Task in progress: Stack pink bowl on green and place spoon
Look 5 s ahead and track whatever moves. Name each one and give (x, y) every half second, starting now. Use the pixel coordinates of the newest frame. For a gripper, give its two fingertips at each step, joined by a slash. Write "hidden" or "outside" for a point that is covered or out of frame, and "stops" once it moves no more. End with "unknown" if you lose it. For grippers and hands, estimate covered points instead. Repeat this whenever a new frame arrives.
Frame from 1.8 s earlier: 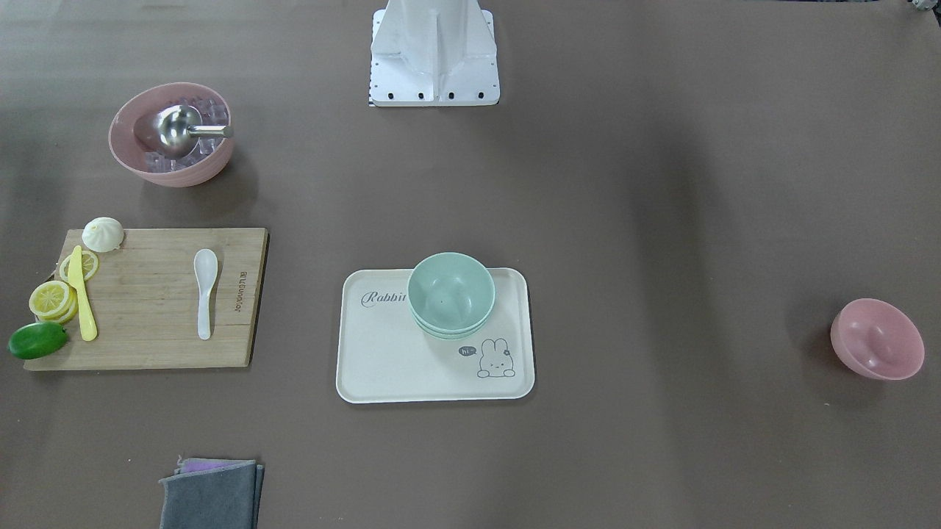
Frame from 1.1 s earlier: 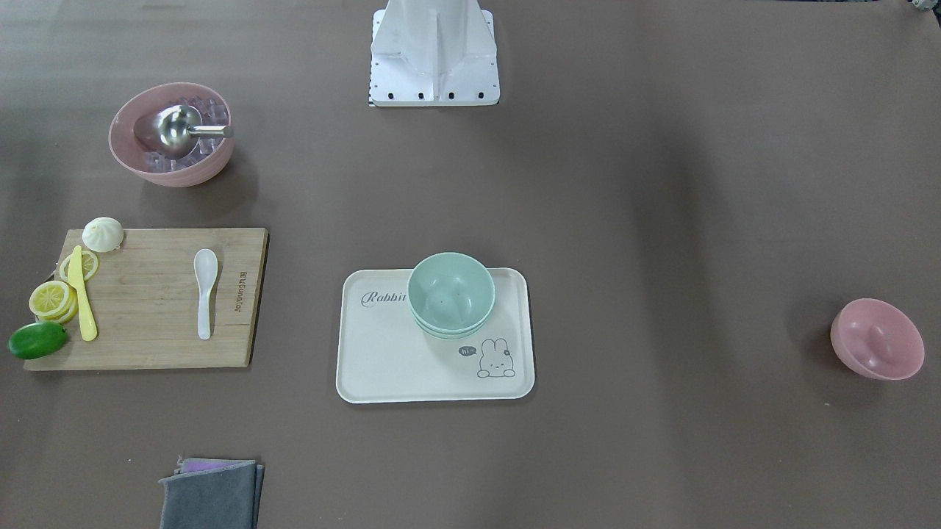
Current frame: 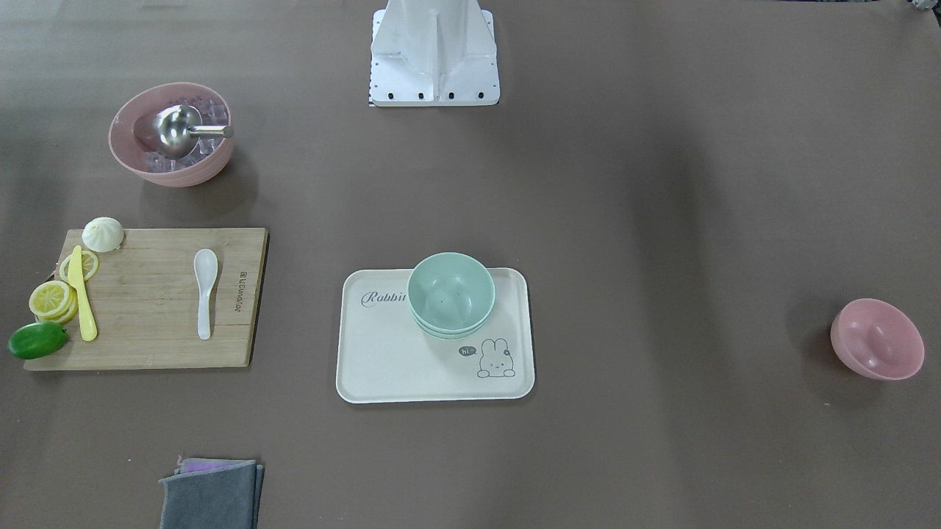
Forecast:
robot's left gripper: outside outside outside outside outside outside outside/(939, 285) outside/(927, 327) outside/(909, 325) (926, 323)/(883, 322) (905, 318)/(895, 317)

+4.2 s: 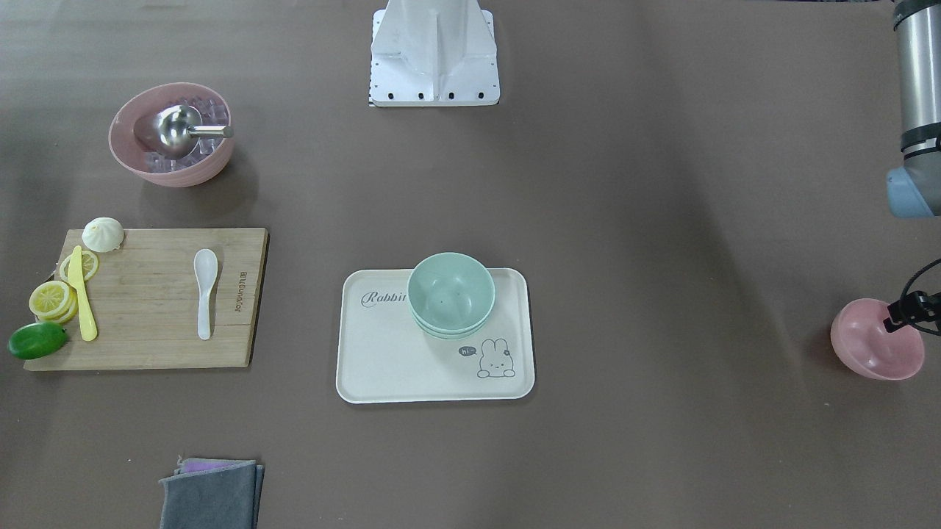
small pink bowl: (878, 339) (878, 332) (879, 325) (886, 320) (897, 316) (792, 300) (701, 304) (616, 312) (563, 318) (561, 319) (520, 311)
white spoon: (206, 288) (206, 288) (206, 288) (206, 288) (206, 288) (206, 288) (206, 288) (206, 288) (203, 289) (194, 293) (167, 298)
robot's left gripper: (940, 326)/(890, 324) (917, 320)/(886, 320) (903, 319)/(898, 319) (936, 314)/(933, 314) (927, 305)/(925, 306) (834, 287)/(832, 288) (661, 286)/(659, 286) (600, 293)/(598, 294) (599, 304)/(597, 304) (598, 304)/(595, 305) (565, 297)/(562, 298)
robot's right gripper: outside outside outside outside (47, 272)/outside (209, 307)/(150, 310) (234, 307)/(179, 311) (228, 309)/(178, 315) (227, 309)/(190, 313) (204, 315)/(194, 316) (177, 321)/(166, 323)

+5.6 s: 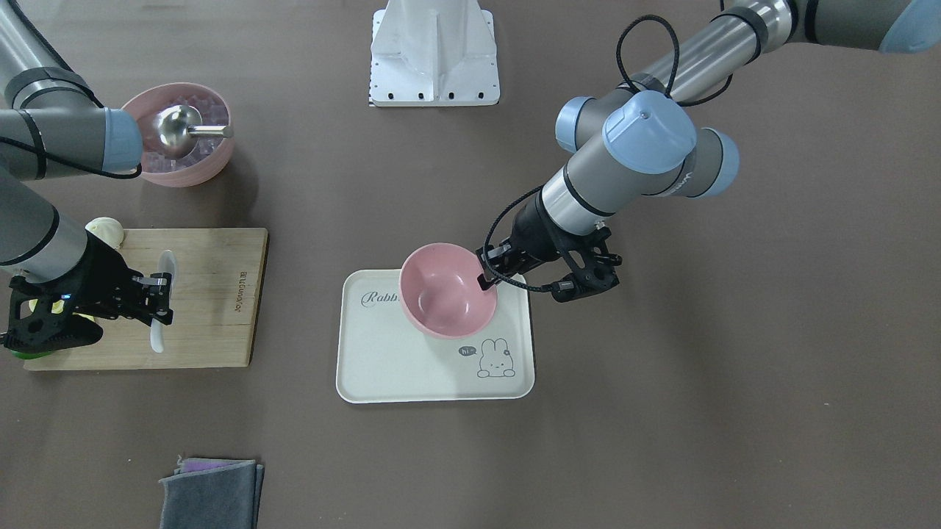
small pink bowl: (448, 289) (457, 280) (466, 271) (462, 271) (456, 273) (450, 276) (452, 284) stops
white spoon: (163, 298) (163, 298) (163, 298) (163, 298) (163, 298) (163, 298) (163, 298) (227, 293) (312, 286) (398, 279) (437, 283)
robot's left gripper: (489, 282)/(486, 282) (509, 265)/(507, 265) (510, 268)/(507, 268) (497, 278)/(495, 278) (491, 275)/(488, 275) (490, 275)/(488, 275) (503, 278)/(481, 276) (541, 290)/(493, 287) (684, 311)/(638, 308) (803, 295)/(757, 292) (824, 288)/(779, 286)
robot's right gripper: (173, 320)/(162, 322) (174, 321)/(163, 323) (174, 321)/(163, 323) (174, 321)/(163, 323) (174, 321)/(163, 323) (173, 321)/(163, 322) (173, 321)/(162, 322) (186, 319)/(175, 320) (296, 301)/(285, 302) (403, 305)/(392, 306) (447, 306)/(437, 307)

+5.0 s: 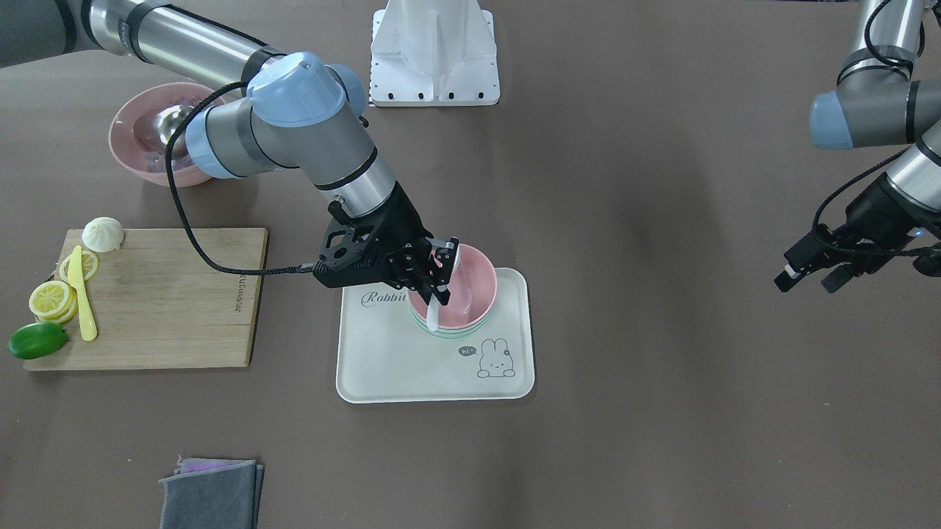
white spoon: (440, 284) (446, 298) (450, 307) stops
robot's left gripper: (824, 288)/(780, 286) (823, 290)/(778, 289) (822, 292)/(778, 292) (847, 292)/(803, 291) (879, 290)/(837, 294) outside outside outside outside outside outside
robot's right gripper: (448, 306)/(438, 307) (456, 316)/(444, 317) (463, 310)/(408, 318) (335, 289)/(267, 294) (127, 292)/(41, 302) outside outside outside outside outside outside

